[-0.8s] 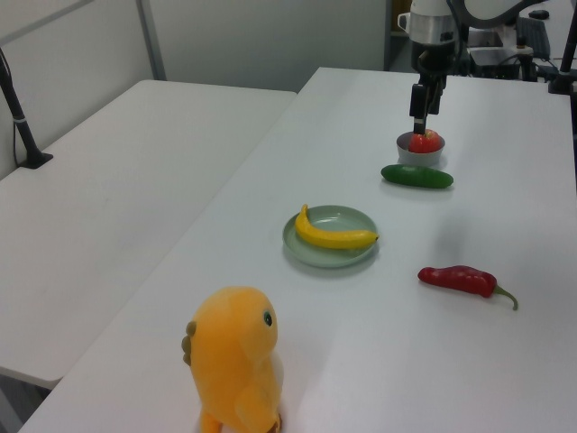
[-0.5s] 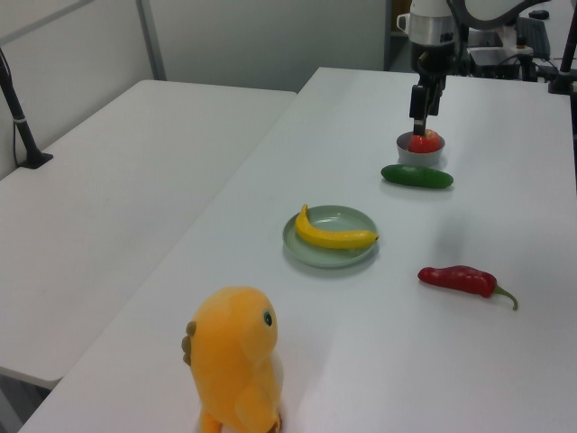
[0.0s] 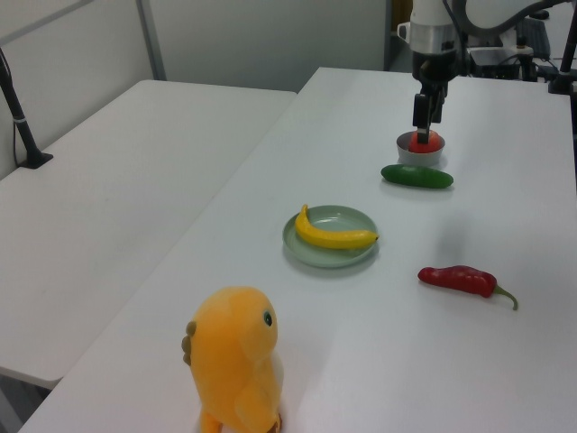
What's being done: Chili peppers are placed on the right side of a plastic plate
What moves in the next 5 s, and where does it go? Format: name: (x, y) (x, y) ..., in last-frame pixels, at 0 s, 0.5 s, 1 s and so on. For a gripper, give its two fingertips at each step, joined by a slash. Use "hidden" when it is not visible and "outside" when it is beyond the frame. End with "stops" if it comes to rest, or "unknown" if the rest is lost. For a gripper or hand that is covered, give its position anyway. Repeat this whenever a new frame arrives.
red chili pepper: (463, 281) (463, 281) (463, 281) (463, 281) (463, 281) (460, 280) (444, 264) (405, 217) (368, 178) (347, 175) (334, 178)
gripper: (433, 123)/(421, 142) (453, 157)/(446, 178) (472, 218)/(472, 242) (465, 255)/(463, 281) (466, 262)/(464, 289) (468, 278)/(469, 291) (454, 265)/(454, 277) (412, 211)/(410, 221) (378, 178)/(374, 188) (347, 168)/(342, 177) (343, 179)/(338, 189)

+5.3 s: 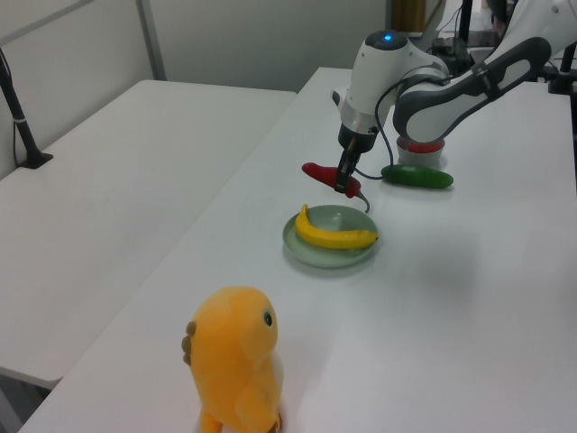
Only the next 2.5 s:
red chili pepper: (334, 180) (336, 199) stops
gripper: (343, 181)/(338, 190) (346, 178)/(338, 196) (348, 169)/(337, 194) (371, 130)/(357, 151) (404, 115)/(388, 133) (419, 113)/(404, 130)

